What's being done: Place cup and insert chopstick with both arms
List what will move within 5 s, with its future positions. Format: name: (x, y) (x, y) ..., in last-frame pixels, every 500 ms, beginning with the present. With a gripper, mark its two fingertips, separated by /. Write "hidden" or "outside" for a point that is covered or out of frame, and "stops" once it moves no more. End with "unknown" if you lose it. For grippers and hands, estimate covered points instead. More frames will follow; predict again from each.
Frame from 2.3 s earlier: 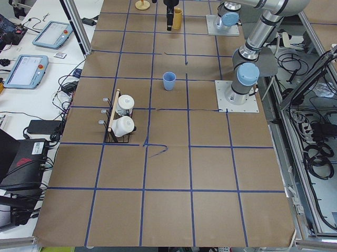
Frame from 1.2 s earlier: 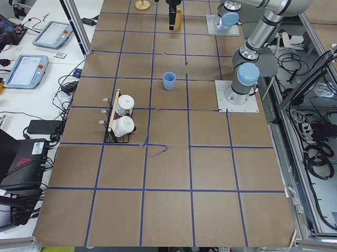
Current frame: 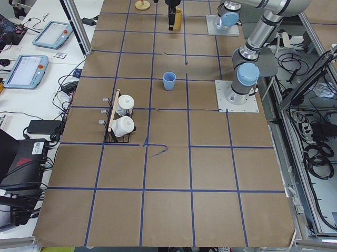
light blue cup: (169, 81) (169, 81) (169, 81) (169, 81) (169, 81) (169, 81) (169, 81) (170, 81) (171, 80) (168, 69) (165, 58)
robot's left gripper: (171, 32)/(171, 21) (171, 32)/(170, 21) (171, 32)/(171, 22) (172, 34)/(171, 24) (171, 57)/(171, 46) (169, 71)/(170, 61) (170, 77)/(171, 68) (172, 78)/(172, 73) (171, 75)/(171, 74) (167, 66)/(166, 65) (165, 51)/(164, 51)
robot's right gripper: outside outside outside (172, 7)/(164, 1) (170, 9)/(164, 5) (170, 9)/(164, 6) (170, 9)/(166, 7) (171, 9)/(169, 8) (171, 8)/(170, 7) (171, 7)/(170, 7) (171, 0)/outside

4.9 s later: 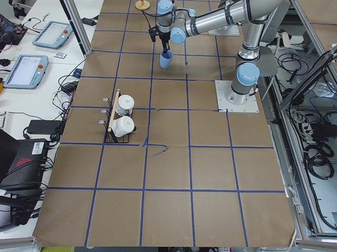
light blue cup: (166, 59) (164, 52) (162, 47) stops
pink chopstick: hidden hidden hidden hidden hidden hidden (152, 20) (153, 23) (155, 29) (157, 34) (157, 35)
robot's left gripper: (165, 54)/(165, 53) (163, 42)/(162, 42) (161, 41)/(160, 40) (160, 42)/(155, 33) (156, 35)/(153, 25) (161, 30)/(161, 20) (168, 30)/(169, 19) (167, 30)/(167, 19) (163, 31)/(163, 20) stops
robot's right gripper: (171, 2)/(170, 2) outside outside outside outside outside (148, 5)/(148, 4) (151, 12)/(151, 12) (154, 17)/(154, 16) (154, 20)/(153, 17) (152, 16)/(151, 10)

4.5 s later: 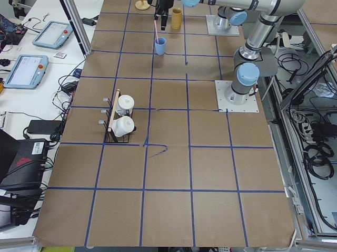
robot's right gripper: (154, 20)/(153, 17) (152, 17)/(151, 11) (151, 4)/outside outside outside stops

